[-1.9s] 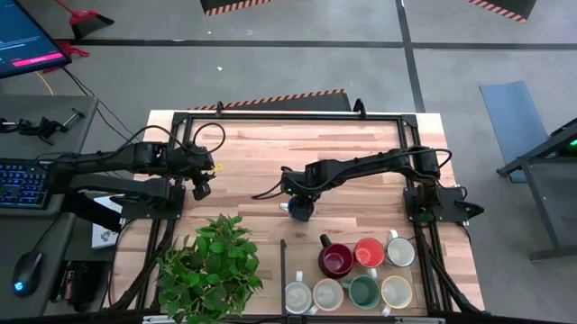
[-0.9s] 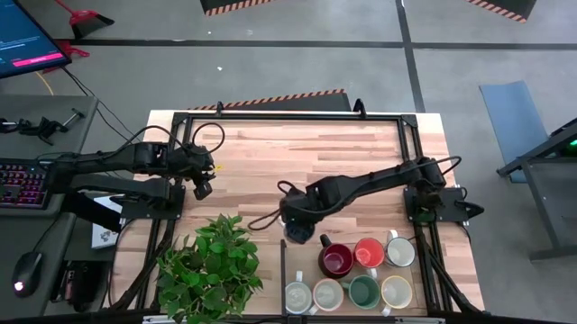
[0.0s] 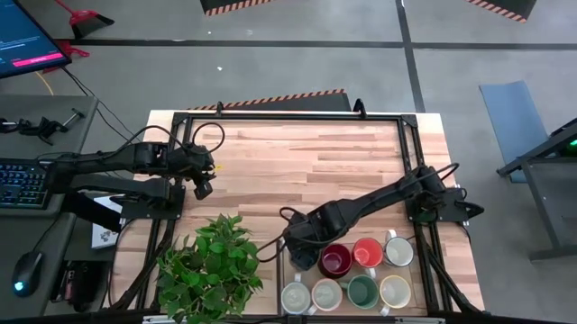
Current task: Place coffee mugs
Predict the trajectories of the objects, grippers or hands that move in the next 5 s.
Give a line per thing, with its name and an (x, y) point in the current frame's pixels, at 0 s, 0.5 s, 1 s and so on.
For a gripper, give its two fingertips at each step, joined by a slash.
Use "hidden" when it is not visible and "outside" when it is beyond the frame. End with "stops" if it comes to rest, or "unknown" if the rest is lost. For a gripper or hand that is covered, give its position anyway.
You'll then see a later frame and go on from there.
robot's right gripper: (308, 244)/(308, 244) (308, 248)/(308, 248) (311, 248)/(311, 248) (308, 247)/(308, 247) (305, 248)/(305, 248) (306, 250)/(306, 249) (304, 250)/(306, 245) (304, 251)/(307, 246) (303, 245)/(305, 240) (320, 221)/(323, 216) (330, 216)/(332, 211)

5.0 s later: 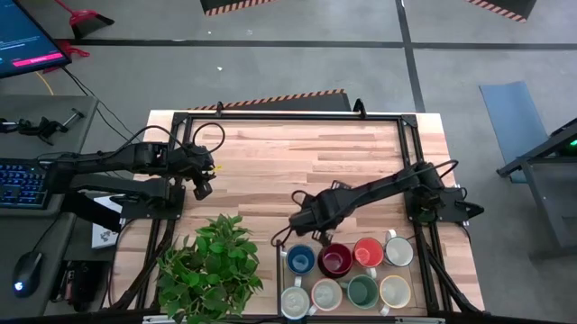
robot's right gripper: (330, 216)/(332, 211) (346, 200)/(348, 195) (334, 209)/(335, 205) (329, 202)/(329, 197) (348, 202)/(347, 197) (356, 203)/(355, 198) (360, 196)/(359, 192) stops

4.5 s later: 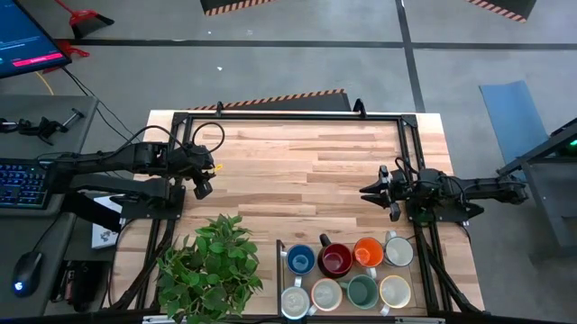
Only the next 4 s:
robot's left gripper: (212, 168)/(215, 175) (216, 165)/(219, 171) (232, 167)/(231, 176) (226, 182)/(224, 189) (228, 185)/(227, 192) stops

